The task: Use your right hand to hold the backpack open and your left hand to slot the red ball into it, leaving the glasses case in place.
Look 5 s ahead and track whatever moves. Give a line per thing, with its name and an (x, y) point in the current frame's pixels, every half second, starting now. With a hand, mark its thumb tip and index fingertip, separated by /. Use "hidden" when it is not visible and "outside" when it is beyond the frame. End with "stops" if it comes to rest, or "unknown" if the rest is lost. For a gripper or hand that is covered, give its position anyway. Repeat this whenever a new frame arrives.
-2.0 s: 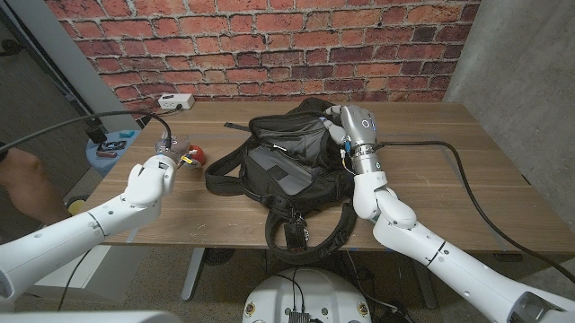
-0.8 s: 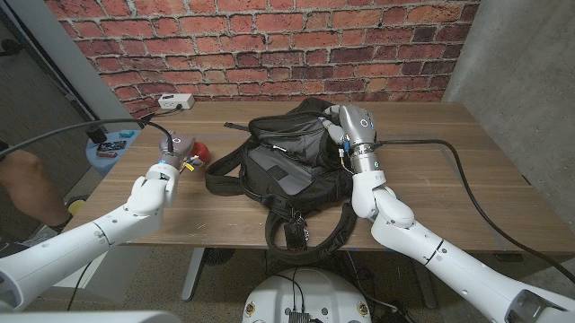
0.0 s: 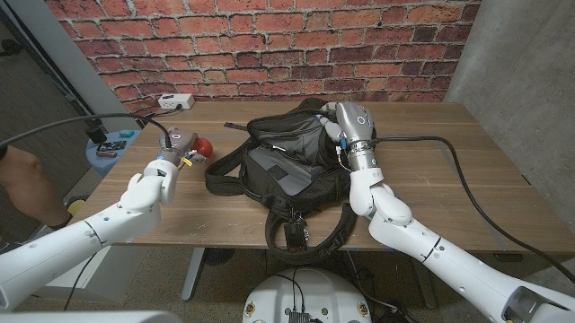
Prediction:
red ball: (202, 149) (206, 149) (210, 148) (215, 147) (220, 143) (225, 140) (234, 138) (246, 138) (258, 138) (267, 140) (276, 142)
left robot hand: (206, 159)/(199, 140) (212, 159)/(204, 140) (217, 159)/(208, 139) (223, 158)/(213, 138) (229, 155)/(218, 134) (234, 152)/(224, 130) (243, 151)/(233, 128) (254, 150)/(244, 128) (265, 150)/(255, 128) (273, 152)/(265, 130) (282, 154)/(274, 131)
right robot hand: (318, 116)/(321, 109) (319, 112)/(322, 105) (320, 109)/(324, 101) (322, 106)/(326, 98) (324, 103)/(329, 96) (327, 101)/(331, 93) stops

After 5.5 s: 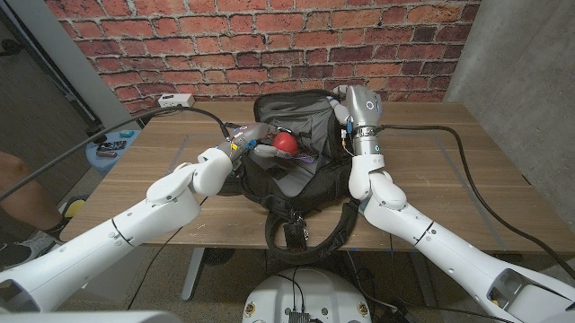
left robot hand: (290, 156)/(284, 133) (295, 159)/(287, 136) (294, 157)/(287, 136) (289, 156)/(286, 139) (288, 156)/(285, 140) (284, 157)/(279, 139) (272, 154)/(265, 135) (261, 150)/(254, 132) (253, 145)/(241, 129) (243, 139)/(229, 126) (233, 131)/(218, 121)

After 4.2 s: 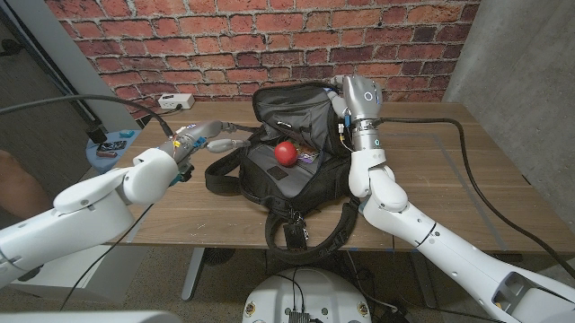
left robot hand: (250, 143)/(236, 128) (239, 136)/(224, 124) (231, 127)/(216, 120) (228, 123)/(214, 118) (224, 121)/(212, 116) (220, 118)/(209, 115) (217, 117)/(208, 115) (217, 118)/(208, 116) (216, 118)/(206, 117) (214, 118)/(204, 117) (210, 119)/(200, 117)
right robot hand: (326, 89)/(331, 82) (323, 89)/(327, 82) (320, 92)/(325, 85) (319, 97)/(324, 89) (317, 102)/(321, 93) (316, 107)/(320, 98) (315, 113)/(319, 103) (313, 121)/(319, 110) (312, 127)/(318, 116) (311, 132)/(317, 121) (312, 134)/(316, 125)

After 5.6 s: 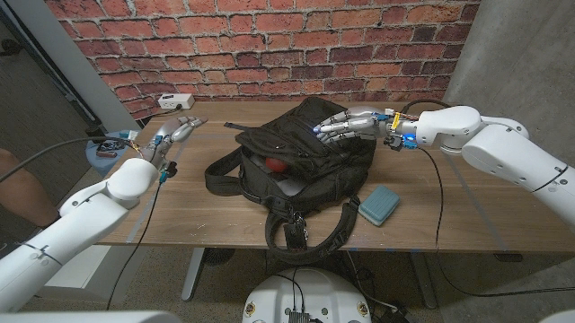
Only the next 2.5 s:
left robot hand: (208, 119)/(196, 118) (203, 119)/(193, 118) (199, 116)/(189, 116) (197, 114)/(187, 113) stops
right robot hand: (317, 135)/(314, 129) (322, 132)/(320, 125) (327, 125)/(325, 118) (335, 115)/(334, 108) (343, 105)/(343, 98) (351, 100)/(352, 92)

